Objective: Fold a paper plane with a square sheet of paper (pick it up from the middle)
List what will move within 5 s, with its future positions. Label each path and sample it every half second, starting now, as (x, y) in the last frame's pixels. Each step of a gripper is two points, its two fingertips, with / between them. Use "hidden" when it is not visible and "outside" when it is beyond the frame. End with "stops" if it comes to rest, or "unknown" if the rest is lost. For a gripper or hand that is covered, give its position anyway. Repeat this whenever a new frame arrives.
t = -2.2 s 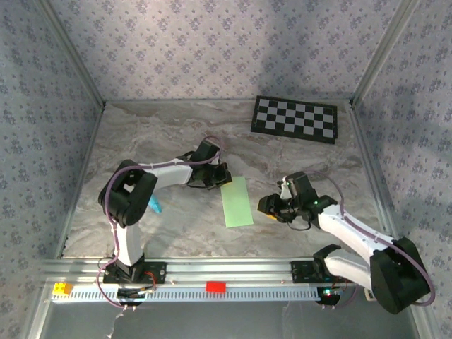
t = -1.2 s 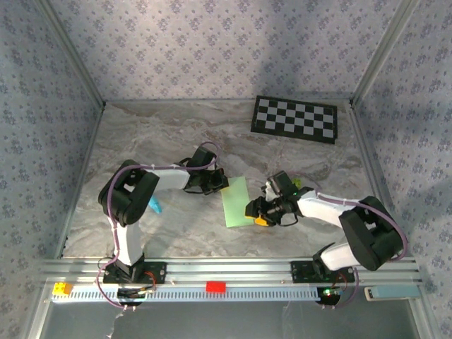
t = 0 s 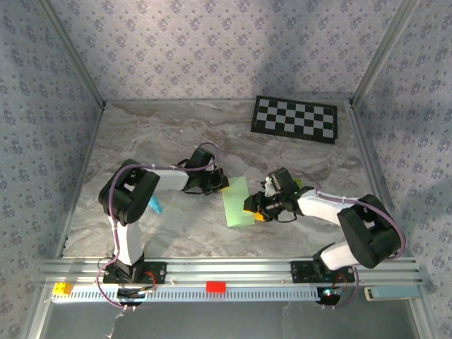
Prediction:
robot's left gripper: (228, 187)/(228, 187) (232, 185)/(232, 185) (233, 185)/(233, 185) (228, 182)/(235, 180) (221, 190)/(229, 189) (217, 190)/(224, 191) (240, 209)/(249, 217) (241, 207)/(249, 218) (241, 207)/(246, 214) (243, 210)/(243, 210) (247, 202)/(247, 202)
robot's right gripper: (243, 210)/(251, 215) (243, 204)/(250, 211) (245, 204)/(249, 207) (248, 202)/(248, 203) (247, 201)/(248, 203) (243, 198)/(244, 200) (245, 198)/(245, 199) (245, 197)/(245, 198) (245, 197)/(245, 198) (245, 197)/(248, 200) (259, 190)/(266, 196)

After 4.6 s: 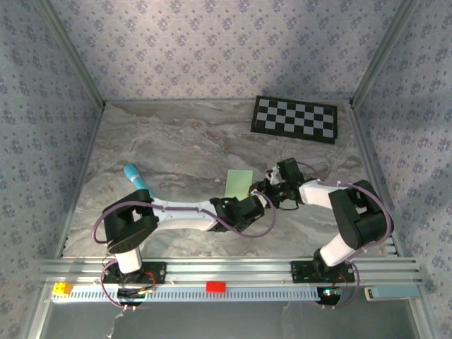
robot's left gripper: (243, 210)/(243, 210) (248, 202)/(248, 202) (246, 203)/(246, 203) (247, 203)/(247, 203) (245, 203)/(245, 203) (241, 202)/(241, 202) stops
robot's right gripper: (247, 195)/(252, 200) (261, 192)/(268, 197) (260, 204)/(261, 205) (253, 210)/(254, 210) (254, 212)/(255, 212) (255, 212)/(256, 212) (255, 212)/(256, 212) (256, 212)/(257, 212) (256, 212)/(257, 212) (253, 208)/(254, 208) (256, 211)/(256, 211)

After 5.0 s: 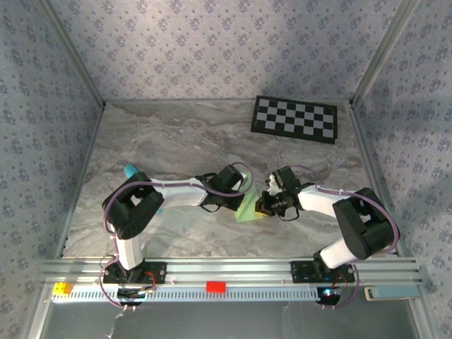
robot's right gripper: (256, 211)/(256, 211) (256, 211)/(256, 211) (256, 211)/(256, 211) (256, 211)/(256, 211) (256, 211)/(256, 211) (256, 211)/(256, 211) (256, 207)/(257, 207) (245, 199)/(245, 199) (243, 199)/(243, 199) (247, 200)/(247, 200) (251, 197)/(251, 197)

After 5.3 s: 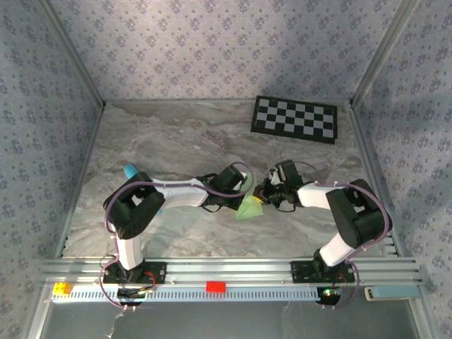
robot's left gripper: (238, 200)/(238, 200) (239, 200)/(239, 200) (238, 200)/(238, 200) (239, 201)/(239, 201) (235, 200)/(239, 202) (245, 198)/(245, 198) (252, 206)/(252, 206) (249, 212)/(249, 212) (248, 214)/(248, 214) (245, 218)/(245, 218) (244, 219)/(245, 219)
robot's right gripper: (252, 195)/(253, 195) (254, 193)/(255, 194) (261, 186)/(261, 186) (249, 196)/(249, 196) stops

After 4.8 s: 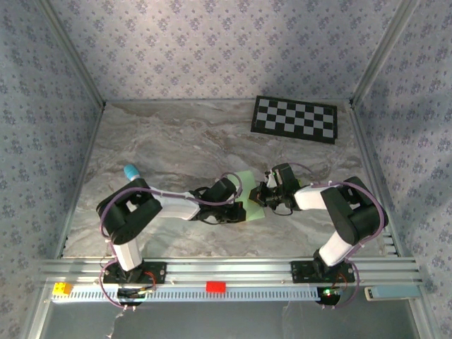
robot's left gripper: (245, 219)/(245, 219) (248, 210)/(248, 210) (246, 212)/(246, 212) (246, 214)/(246, 214) (246, 213)/(246, 213) (246, 214)/(246, 214) (245, 214)/(245, 214) (244, 214)/(245, 214) (243, 217)/(243, 217) (243, 212)/(243, 212) (248, 202)/(248, 202)
robot's right gripper: (249, 198)/(249, 198) (249, 198)/(249, 198) (249, 198)/(249, 198) (247, 199)/(247, 199) (254, 196)/(254, 196) (258, 185)/(259, 186) (252, 199)/(252, 199) stops

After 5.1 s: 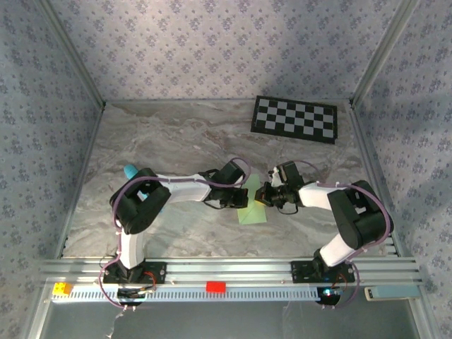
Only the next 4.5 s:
robot's right gripper: (254, 199)/(255, 199) (259, 196)/(259, 196) (249, 205)/(249, 205) (247, 207)/(247, 207) (247, 208)/(247, 208) (247, 210)/(247, 210) (255, 209)/(258, 211) (257, 215)/(264, 218) (253, 207)/(261, 212) (254, 200)/(261, 206)

